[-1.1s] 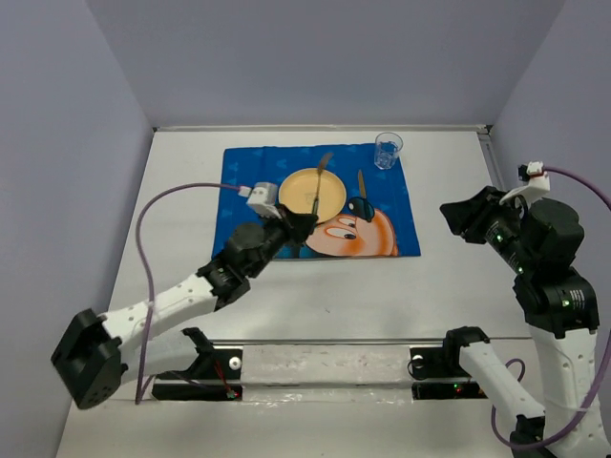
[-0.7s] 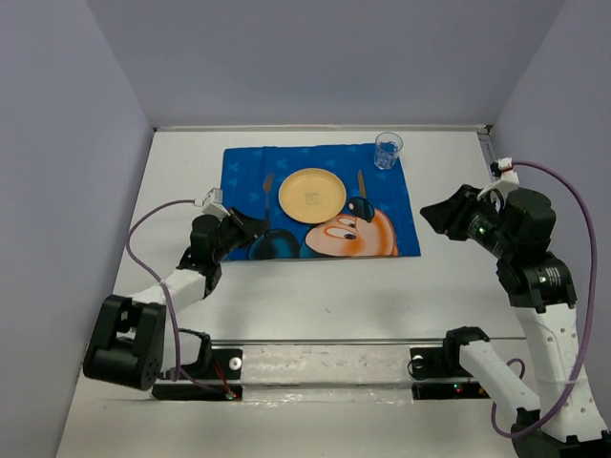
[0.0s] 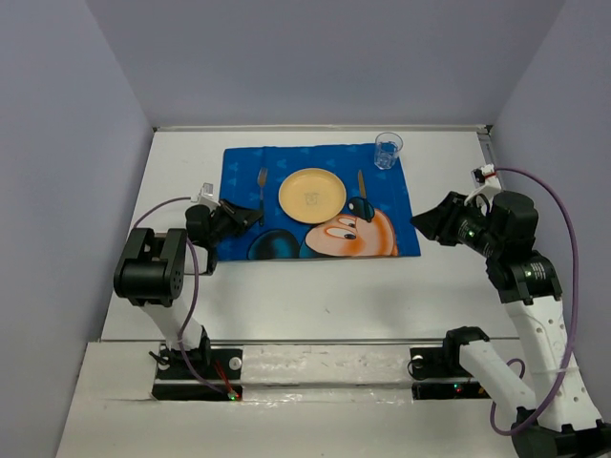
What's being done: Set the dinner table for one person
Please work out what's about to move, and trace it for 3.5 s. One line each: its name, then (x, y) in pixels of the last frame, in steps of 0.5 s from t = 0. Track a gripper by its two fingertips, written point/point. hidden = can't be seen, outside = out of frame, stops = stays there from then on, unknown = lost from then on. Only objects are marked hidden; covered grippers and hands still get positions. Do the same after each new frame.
robot's left gripper: (261, 212)/(262, 211) (260, 211)/(260, 210) (256, 215)/(257, 214) (254, 219)/(259, 211) (234, 208)/(247, 192) (221, 186)/(242, 176) (143, 203)/(177, 199) (156, 211)/(194, 207)
robot's right gripper: (411, 218)/(417, 219) (411, 218)/(417, 219) (410, 218)/(417, 219) (410, 219)/(417, 220) (410, 219)/(416, 221) (409, 215)/(421, 216) (432, 194)/(461, 192) (440, 191)/(470, 188)

